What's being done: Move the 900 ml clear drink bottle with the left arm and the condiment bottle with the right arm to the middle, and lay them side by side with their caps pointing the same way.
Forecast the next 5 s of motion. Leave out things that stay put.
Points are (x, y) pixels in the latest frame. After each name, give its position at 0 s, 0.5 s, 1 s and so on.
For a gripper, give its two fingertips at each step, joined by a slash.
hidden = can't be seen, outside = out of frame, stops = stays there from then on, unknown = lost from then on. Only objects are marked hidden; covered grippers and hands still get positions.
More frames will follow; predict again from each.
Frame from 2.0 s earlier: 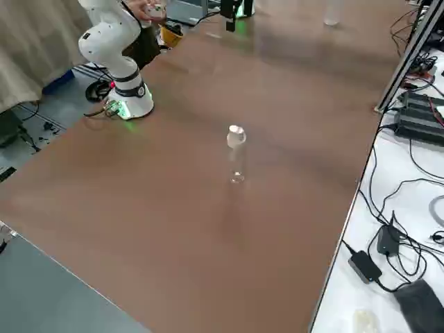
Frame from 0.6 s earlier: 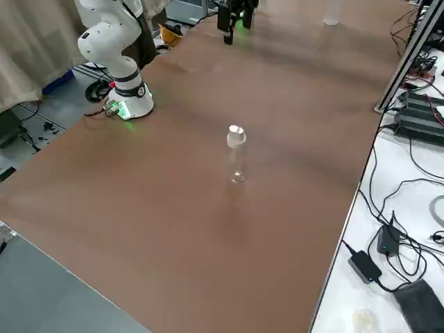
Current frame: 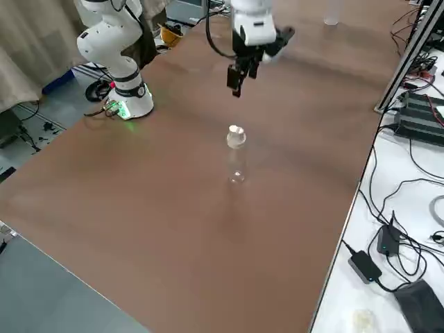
slim clear condiment bottle with white cap: (237, 153) (237, 153) (237, 153) (237, 153) (237, 153) (245, 141) (254, 126) (267, 106) (283, 83) (296, 65) (297, 61)
left gripper: (237, 96)/(253, 78) (234, 119)/(250, 101) (234, 127)/(247, 112) (234, 132)/(243, 120) (234, 136)/(239, 128) (242, 123)/(247, 115) (251, 104)/(257, 97) (265, 83)/(272, 77) (282, 60)/(290, 57) (295, 41)/(305, 40) (296, 38)/(306, 38)

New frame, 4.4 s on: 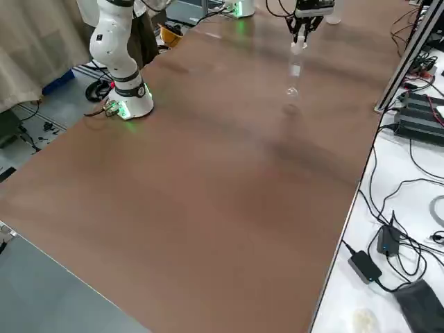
slim clear condiment bottle with white cap: (296, 65) (297, 62) (298, 59) (299, 56) (299, 55) (300, 54) (299, 54) stops
clear drink bottle with blue cap: (335, 5) (331, 9) (326, 14) (322, 19) (319, 25) (317, 30) (314, 35) (311, 36) (307, 37) stops
left gripper: (295, 42)/(305, 41) (296, 39)/(305, 38) (297, 36)/(306, 36) (298, 33)/(307, 33) (299, 33)/(308, 33) (299, 33)/(308, 33) (298, 33)/(307, 33) (297, 33)/(306, 34) (296, 33)/(305, 34) (294, 31)/(310, 32) (293, 27)/(312, 26)
right gripper: outside outside outside outside outside outside (322, 10)/(333, 11) (319, 11)/(333, 13) (316, 12)/(334, 16) (322, 8)/(341, 12) (326, 4)/(346, 8)

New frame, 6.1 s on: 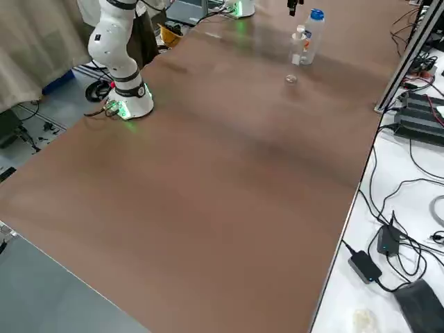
left gripper: (292, 16)/(302, 4) (296, 19)/(292, 8) (287, 18)/(299, 18) (284, 20)/(304, 23) (286, 23)/(307, 25) (289, 26)/(310, 29) (293, 29)/(313, 32) (292, 30)/(311, 33) (291, 30)/(309, 34) (293, 30)/(308, 33) (296, 30)/(307, 33)
right gripper: outside outside outside (308, 0)/(325, 2) (308, 2)/(325, 4) (308, 5)/(325, 6) (309, 8)/(325, 8) (308, 9)/(323, 9) stops

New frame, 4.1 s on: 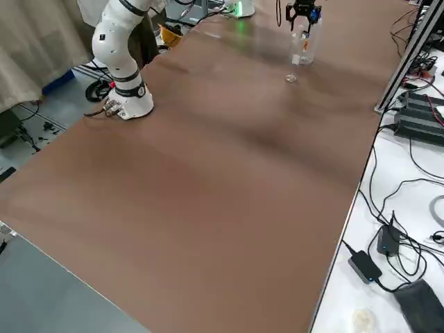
slim clear condiment bottle with white cap: (296, 54) (297, 54) (298, 54) (298, 55) (298, 59) (296, 61) (293, 61) (290, 62) stops
clear drink bottle with blue cap: (311, 37) (311, 37) (311, 37) (311, 37) (311, 37) (312, 36) (313, 35) (314, 33) (315, 31) stops
left gripper: (291, 31)/(309, 34) (294, 30)/(308, 33) (296, 29)/(307, 32) (299, 31)/(305, 32) (301, 37)/(304, 32) (301, 40)/(302, 33) (298, 42)/(299, 34) (295, 43)/(297, 36) (294, 41)/(296, 32) (295, 35)/(298, 26) (293, 30)/(301, 19)
right gripper: (308, 9)/(321, 10) (309, 9)/(321, 10) (309, 9)/(322, 10) (309, 9)/(322, 11) (309, 9)/(323, 11) (310, 9)/(324, 12) (311, 9)/(324, 11) (312, 10)/(324, 11) (313, 8)/(326, 9) (314, 6)/(327, 7) (316, 6)/(329, 8)

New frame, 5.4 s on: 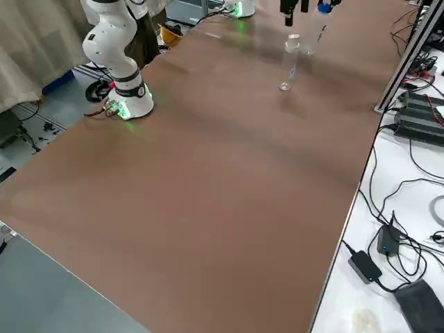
left gripper: (289, 26)/(305, 12) (263, 32)/(280, 18) (237, 38)/(256, 23) (227, 40)/(247, 25) (228, 39)/(247, 24) (229, 38)/(248, 24) stops

